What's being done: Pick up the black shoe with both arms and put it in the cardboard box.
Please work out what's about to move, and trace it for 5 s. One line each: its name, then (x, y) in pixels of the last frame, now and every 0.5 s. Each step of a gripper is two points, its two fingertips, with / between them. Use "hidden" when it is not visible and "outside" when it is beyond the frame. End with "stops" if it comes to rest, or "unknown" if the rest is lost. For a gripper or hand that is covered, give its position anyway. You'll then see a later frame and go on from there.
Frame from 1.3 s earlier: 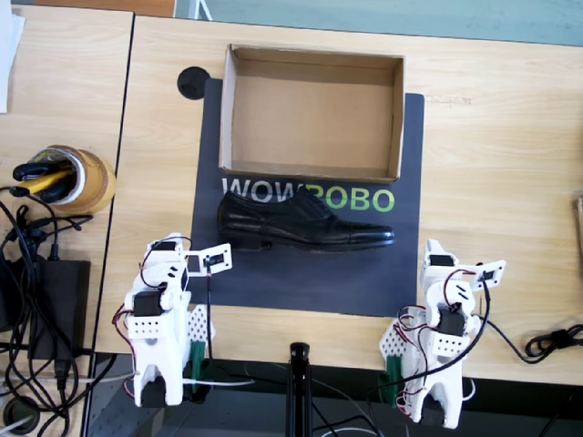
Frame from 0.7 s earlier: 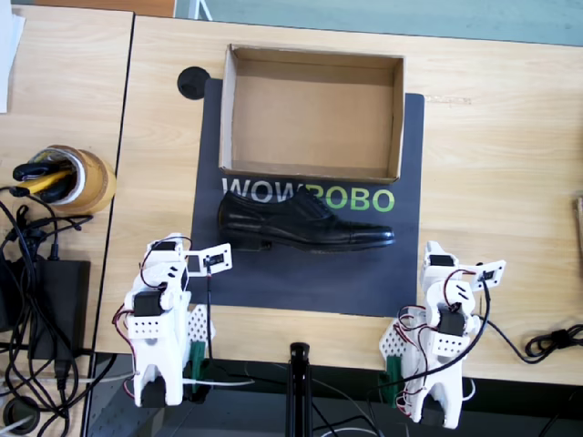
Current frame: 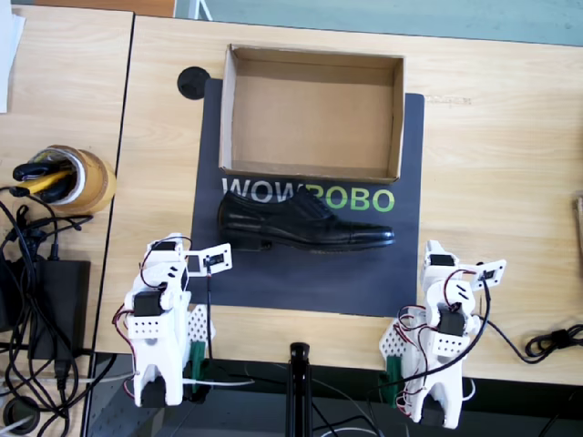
robot's left gripper: (182, 235)/(182, 235) (180, 233)/(180, 233) (170, 218)/(170, 218) (180, 216)/(180, 216) (202, 228)/(202, 228) (215, 242)/(218, 219) (225, 255)/(238, 203) (233, 252)/(247, 200) (237, 253)/(253, 204) (243, 247)/(260, 203) (245, 239)/(261, 203)
robot's right gripper: (435, 247)/(435, 247) (447, 243)/(448, 243) (454, 235)/(454, 234) (434, 238)/(434, 238) (410, 248)/(410, 248) (407, 257)/(398, 240) (401, 261)/(381, 230) (387, 248)/(369, 218) (378, 247)/(360, 219) (380, 246)/(367, 222) (382, 242)/(373, 225)

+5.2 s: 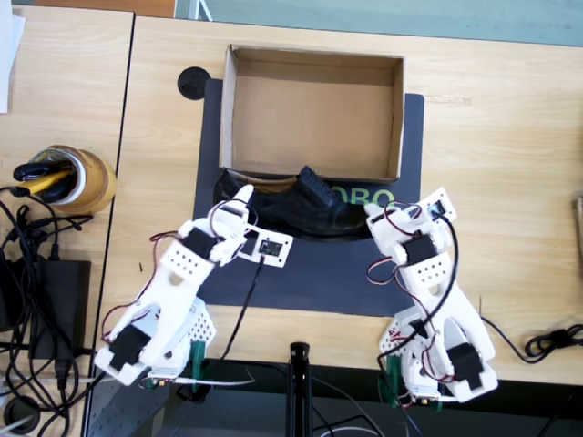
black leather shoe: (301, 208) (303, 176) (306, 145) (308, 126) (308, 118) (308, 115) (310, 99) stops
robot's left gripper: (243, 230)/(259, 194) (235, 175)/(242, 137) (241, 141)/(244, 105) (243, 130)/(244, 97) (245, 127)/(246, 95) (239, 136)/(240, 87) (236, 127)/(235, 71) (232, 127)/(230, 69) (196, 138)/(196, 138) (164, 188)/(164, 188) (167, 217)/(167, 217)
robot's right gripper: (382, 231)/(374, 214) (391, 186)/(387, 169) (396, 154)/(396, 139) (390, 143)/(391, 128) (389, 136)/(390, 121) (391, 147)/(392, 111) (394, 146)/(394, 100) (398, 146)/(399, 109) (426, 153)/(426, 153) (480, 197)/(480, 197) (490, 240)/(490, 240)

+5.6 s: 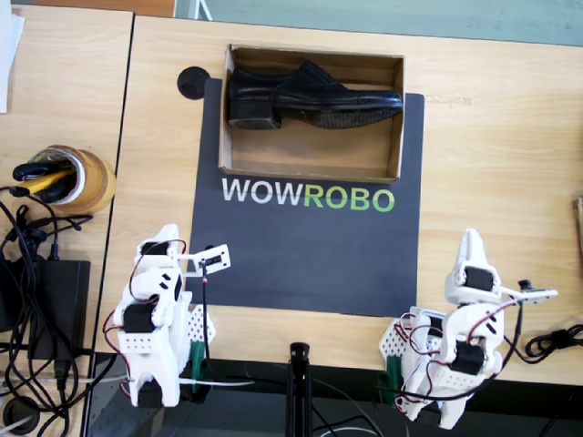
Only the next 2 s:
robot's right gripper: (471, 233)/(471, 233) (439, 246)/(439, 246) stops

